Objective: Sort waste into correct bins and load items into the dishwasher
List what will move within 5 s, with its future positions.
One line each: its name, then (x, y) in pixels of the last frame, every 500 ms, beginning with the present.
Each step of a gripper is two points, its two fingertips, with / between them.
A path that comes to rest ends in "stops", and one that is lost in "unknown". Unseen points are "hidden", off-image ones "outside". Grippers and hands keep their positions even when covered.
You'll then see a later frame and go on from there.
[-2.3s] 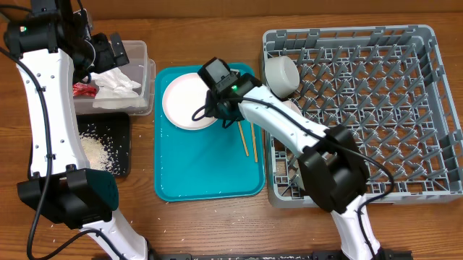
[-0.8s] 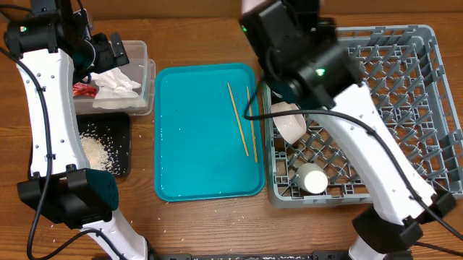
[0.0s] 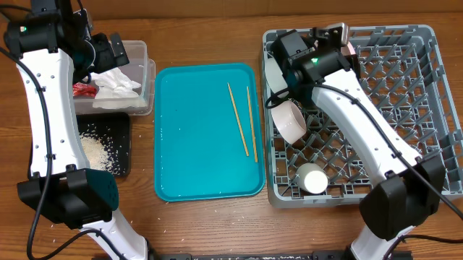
pink plate: (335, 71) (333, 77) (329, 93) stops
wooden chopstick: (238, 119) (238, 119) (238, 119) (238, 119) (238, 119) (236, 120) (219, 132) (215, 123) (228, 92) (292, 57) (321, 114)
robot's right gripper: (359, 70)/(359, 70) (353, 70)/(354, 70) (319, 69)/(355, 67) (238, 61)/(264, 58) (226, 109)/(244, 106) (227, 112)/(238, 111) (216, 120)/(222, 120) (207, 130)/(207, 130) (223, 87)/(223, 87) (295, 48)/(295, 48) (324, 107)/(324, 107)

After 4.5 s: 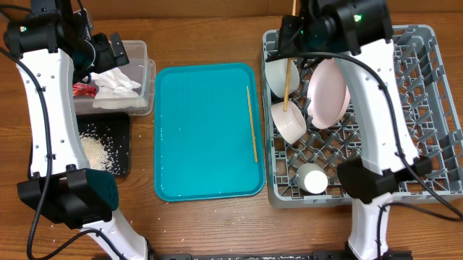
wooden chopstick: (290, 53) (321, 113) (318, 140) hidden hidden (319, 142) stops
wooden chopstick: (252, 124) (252, 124) (252, 124) (252, 124) (252, 124) (252, 124) (242, 129) (254, 134) (283, 135) (312, 137) (322, 138)
robot's right gripper: (293, 47)/(293, 47) (324, 103)/(324, 103) (317, 116)/(335, 116) (264, 86)/(279, 85) (233, 116)/(247, 113) (241, 118)/(255, 115) (240, 122)/(240, 122) (237, 79)/(238, 79) (308, 68)/(309, 68) (322, 123)/(323, 123) (316, 120)/(340, 117)

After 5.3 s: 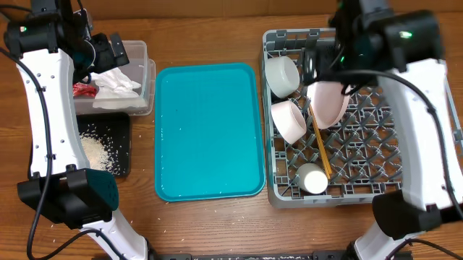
robot's left gripper: (89, 74)/(126, 59) (89, 74)/(126, 59) (89, 74)/(126, 59) (89, 74)/(126, 59) (89, 74)/(126, 59) (89, 74)/(126, 59) (89, 74)/(126, 59) (92, 73)/(129, 58) (54, 28)/(103, 14) (99, 111)/(139, 103) (115, 152)/(151, 146)
robot's right gripper: (302, 74)/(345, 75) (298, 60)/(341, 62) (304, 31)/(349, 25) (339, 73)/(383, 69) (336, 141)/(375, 137) (334, 147)/(372, 143) stops

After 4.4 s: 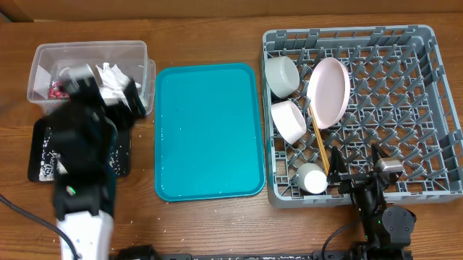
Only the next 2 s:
robot's left gripper: (93, 98)/(134, 88) (113, 148)/(150, 141) (114, 158)/(151, 151) stops

